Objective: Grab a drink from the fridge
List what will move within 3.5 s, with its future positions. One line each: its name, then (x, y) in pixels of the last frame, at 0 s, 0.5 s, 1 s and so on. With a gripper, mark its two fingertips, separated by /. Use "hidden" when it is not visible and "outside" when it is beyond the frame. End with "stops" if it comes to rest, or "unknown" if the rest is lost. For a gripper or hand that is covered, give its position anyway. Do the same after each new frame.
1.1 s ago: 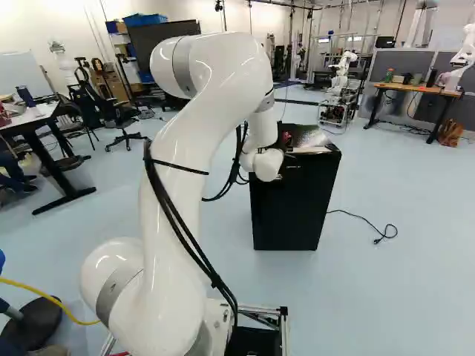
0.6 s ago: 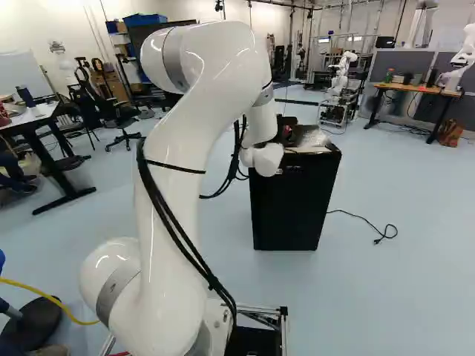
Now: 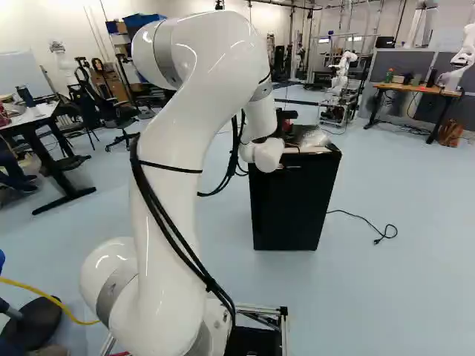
red soda can: (286, 127) (283, 126) (274, 125) (260, 130) (244, 138) (230, 148) (221, 159) (218, 165)
robot's right gripper: (282, 124)/(293, 124) (280, 124)/(290, 124) (272, 125)/(282, 125) (258, 128)/(269, 128) (241, 138)/(252, 138) (228, 151)/(240, 151) (220, 161)/(232, 162) (217, 167)/(229, 167)

